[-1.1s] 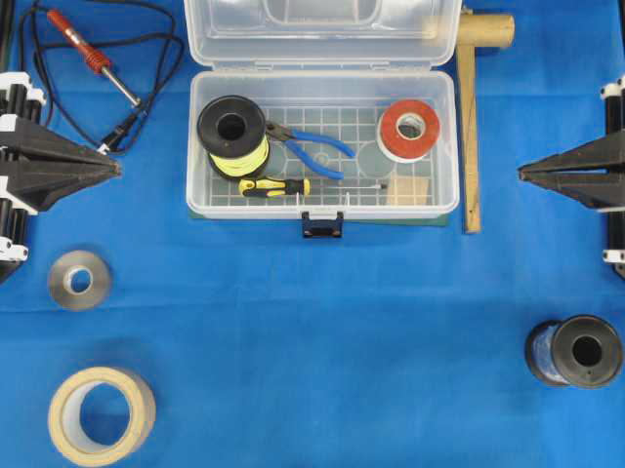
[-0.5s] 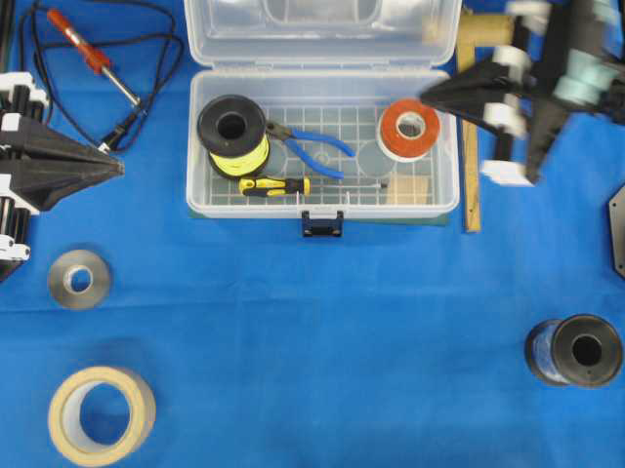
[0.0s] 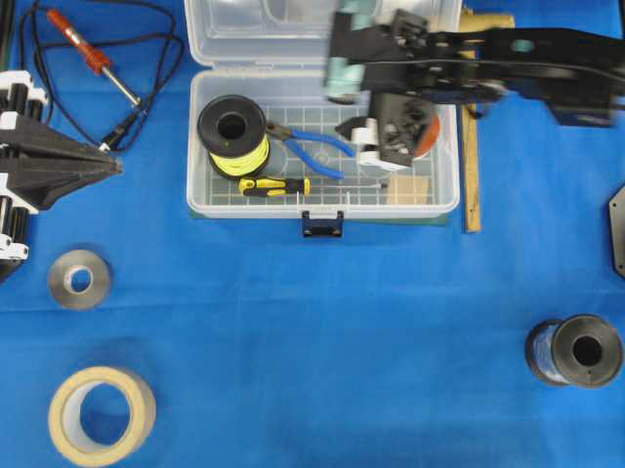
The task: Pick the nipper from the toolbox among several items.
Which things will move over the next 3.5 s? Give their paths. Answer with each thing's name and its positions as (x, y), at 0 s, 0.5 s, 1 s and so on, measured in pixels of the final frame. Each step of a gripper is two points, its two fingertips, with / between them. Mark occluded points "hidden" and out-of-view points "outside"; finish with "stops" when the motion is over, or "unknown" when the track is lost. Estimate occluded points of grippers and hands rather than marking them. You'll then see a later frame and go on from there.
blue-handled nipper pliers: (310, 149) (310, 149) (310, 146) (320, 156) (321, 249) (317, 301) (315, 306) (313, 311)
robot's right gripper: (335, 131)/(347, 82) (320, 155)/(330, 114) (317, 143)/(321, 130) (333, 112)/(336, 97) (342, 257)/(341, 240) (333, 304)/(332, 289) (334, 313)/(334, 291) (390, 303)/(386, 239)

